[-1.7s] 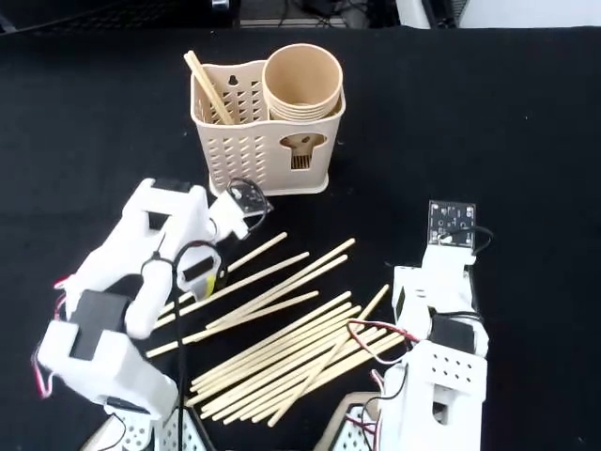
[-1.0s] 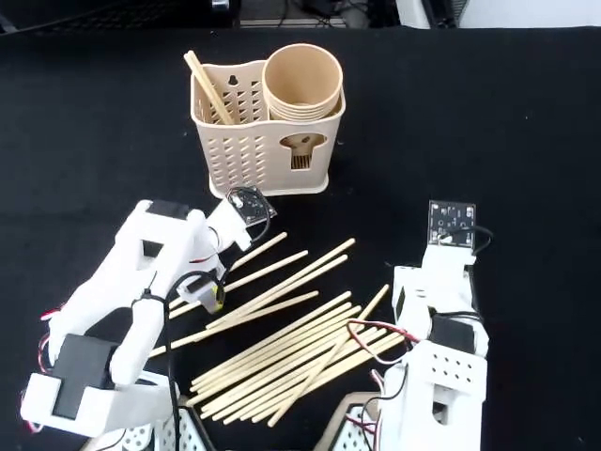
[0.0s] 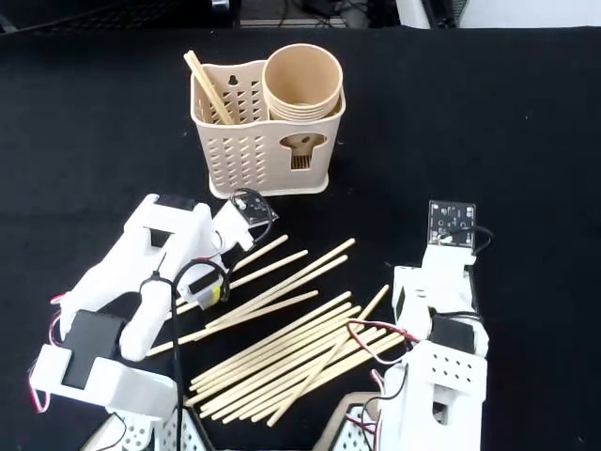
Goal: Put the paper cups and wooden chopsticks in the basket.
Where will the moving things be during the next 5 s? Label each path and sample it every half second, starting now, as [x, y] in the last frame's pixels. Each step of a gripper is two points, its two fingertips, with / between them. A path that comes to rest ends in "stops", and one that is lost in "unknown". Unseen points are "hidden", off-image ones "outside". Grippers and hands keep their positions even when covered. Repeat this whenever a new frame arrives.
wooden chopstick: [218, 278] [219, 280] [217, 283] [215, 288] [213, 261] [198, 173] [122, 104] [163, 35] [192, 41] [209, 58] [255, 101]
wooden chopstick: [229, 288] [227, 284] [224, 283] [223, 289] [223, 263] [204, 174] [123, 100] [167, 32] [196, 39] [205, 56] [222, 100]
left gripper: [195, 287]/[208, 303] [195, 291]/[203, 302] [193, 293]/[199, 303] [189, 300]/[196, 309] [186, 278]/[194, 286] [177, 195]/[188, 201] [130, 116]/[154, 111] [164, 38]/[182, 34] [192, 60]/[208, 58] [197, 90]/[215, 89] [189, 124]/[212, 123]

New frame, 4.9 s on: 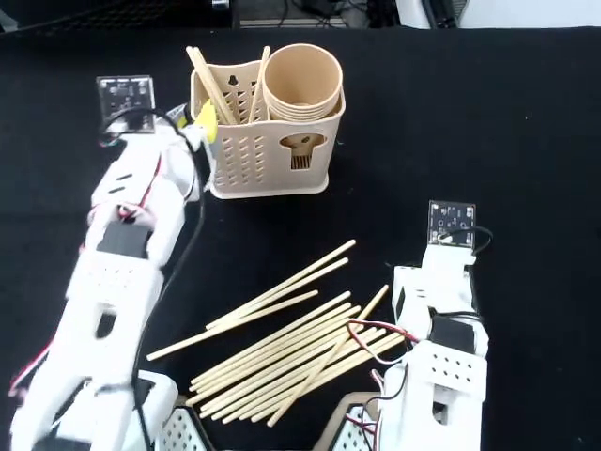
wooden chopstick: [281, 284] [281, 284] [281, 284] [282, 281] [280, 288] [277, 296] [257, 270] [260, 274] [269, 291] stops
wooden chopstick: [271, 300] [271, 300] [271, 300] [271, 294] [271, 299] [266, 305] [251, 271] [251, 293] [256, 311] stops
wooden chopstick: [233, 324] [233, 324] [233, 324] [232, 317] [235, 323] [232, 323] [214, 293] [219, 313] [225, 331] stops
left gripper: [187, 104]/[210, 101] [197, 203]/[217, 211] [207, 302]/[224, 322] [210, 318]/[221, 333] [219, 320]/[227, 333] [209, 317]/[214, 330] [184, 288]/[189, 300] [178, 294]/[191, 315] [198, 319]/[212, 335] [201, 314]/[218, 333] [203, 312]/[221, 332]
right gripper: [413, 315]/[428, 317] [413, 315]/[428, 317] [413, 315]/[428, 317] [413, 315]/[428, 317] [413, 315]/[428, 317] [413, 315]/[428, 317] [413, 315]/[428, 317] [413, 315]/[428, 317] [413, 315]/[428, 317] [431, 311]/[446, 314] [444, 316]/[459, 319]

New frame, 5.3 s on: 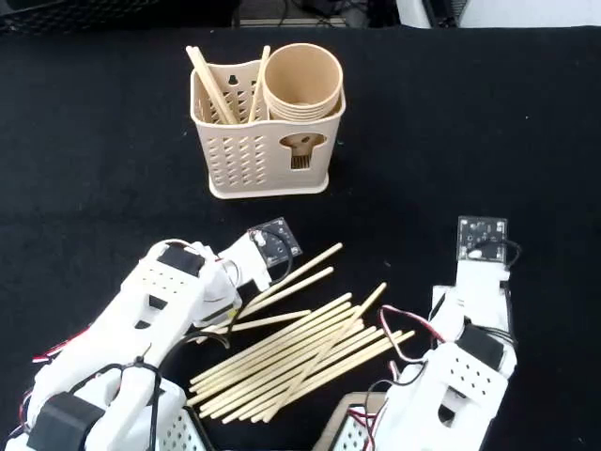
wooden chopstick: [256, 311] [256, 311] [256, 311] [256, 311] [256, 311] [256, 311] [256, 308] [254, 291] [253, 277] [254, 270] [257, 277]
wooden chopstick: [225, 331] [226, 332] [226, 334] [226, 335] [226, 335] [226, 335] [226, 331] [224, 307] [222, 290] [220, 280] [220, 280]
left gripper: [203, 312]/[221, 332] [198, 315]/[215, 336] [193, 318]/[209, 340] [190, 318]/[205, 340] [187, 319]/[202, 341] [186, 330]/[200, 350] [191, 331]/[200, 346] [186, 310]/[193, 324] [184, 294]/[193, 310] [183, 284]/[195, 304] [177, 282]/[188, 303]
right gripper: [447, 327]/[462, 329] [459, 341]/[474, 343] [471, 356]/[486, 357] [472, 350]/[487, 352] [443, 329]/[458, 331] [414, 331]/[429, 331] stops

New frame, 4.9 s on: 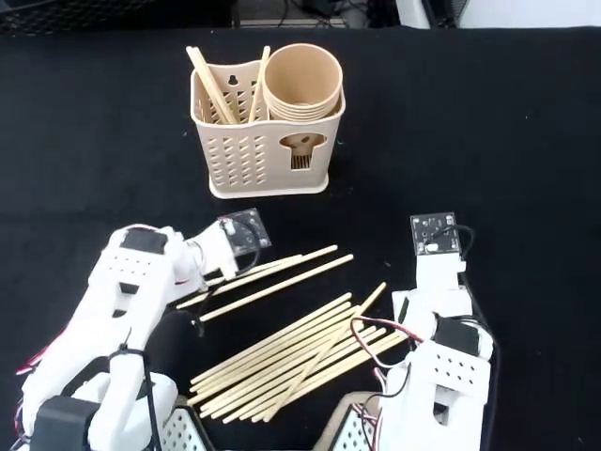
wooden chopstick: [257, 277] [257, 277] [257, 277] [253, 273] [242, 280] [237, 285] [236, 286] [233, 288] [229, 289] [228, 291] [230, 296]
wooden chopstick: [220, 280] [220, 280] [220, 280] [220, 280] [220, 281] [220, 282] [222, 282] [234, 281] [246, 280] [244, 279] [231, 280]
left gripper: [174, 282]/[184, 302] [189, 284]/[202, 306] [194, 283]/[206, 303] [194, 285]/[202, 298] [182, 289]/[190, 304] [180, 288]/[190, 307] [186, 286]/[198, 304] [189, 289]/[199, 305] [192, 292]/[201, 305] [194, 291]/[203, 305] [194, 289]/[207, 308]

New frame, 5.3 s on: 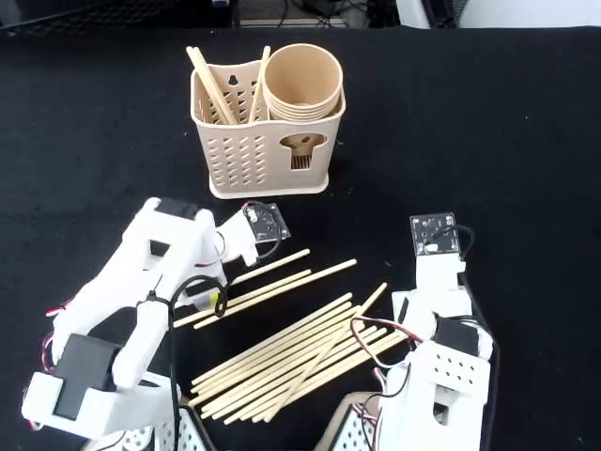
wooden chopstick: [232, 303] [232, 303] [231, 301] [230, 295] [228, 290] [230, 260] [232, 223] [219, 175] [152, 94] [196, 49] [220, 50]
wooden chopstick: [231, 283] [231, 283] [231, 284] [231, 284] [231, 284] [231, 255] [231, 220] [216, 173] [153, 92] [198, 48] [222, 49]
left gripper: [194, 290]/[209, 314] [194, 293]/[207, 315] [193, 294]/[205, 314] [192, 295]/[202, 310] [192, 295]/[199, 306] [192, 272]/[200, 282] [193, 244]/[203, 252] [184, 206]/[194, 212] [164, 126]/[180, 124] [199, 66]/[213, 64] [217, 71]/[230, 70]

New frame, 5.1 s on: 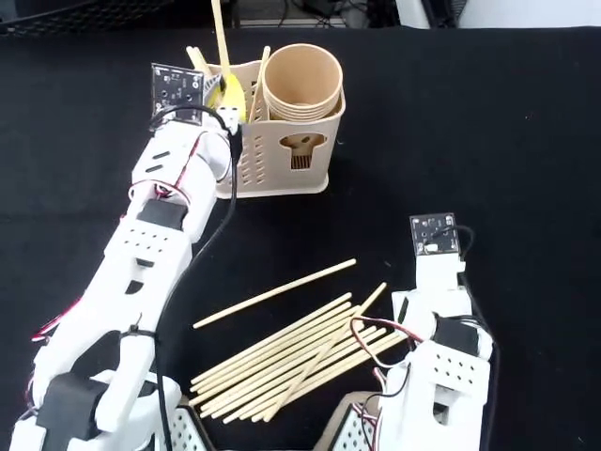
wooden chopstick: [223, 52] [223, 90] [224, 98] stops
wooden chopstick: [224, 51] [242, 93] [248, 102] stops
wooden chopstick: [271, 338] [271, 338] [271, 338] [271, 338] [271, 338] [271, 338] [270, 337] [263, 330] [258, 320] [263, 299] [265, 281]
wooden chopstick: [270, 347] [270, 347] [270, 347] [270, 347] [270, 347] [270, 347] [269, 346] [261, 340] [256, 330] [264, 305] [266, 293]
wooden chopstick: [278, 350] [278, 350] [278, 350] [278, 350] [278, 350] [278, 350] [277, 349] [271, 342] [267, 333] [267, 316] [267, 309]
left gripper: [220, 75]/[232, 74] [215, 85]/[234, 83] [169, 133]/[193, 129] [139, 221]/[160, 219] [115, 317]/[131, 319] stops
right gripper: [414, 331]/[429, 331] [414, 331]/[429, 331] [414, 331]/[429, 331] [393, 327]/[407, 322] [366, 322]/[379, 312] [321, 337]/[329, 321] [284, 348]/[288, 328] [276, 343]/[280, 326] [270, 335]/[275, 320] [275, 312]/[281, 299] [275, 302]/[283, 284]

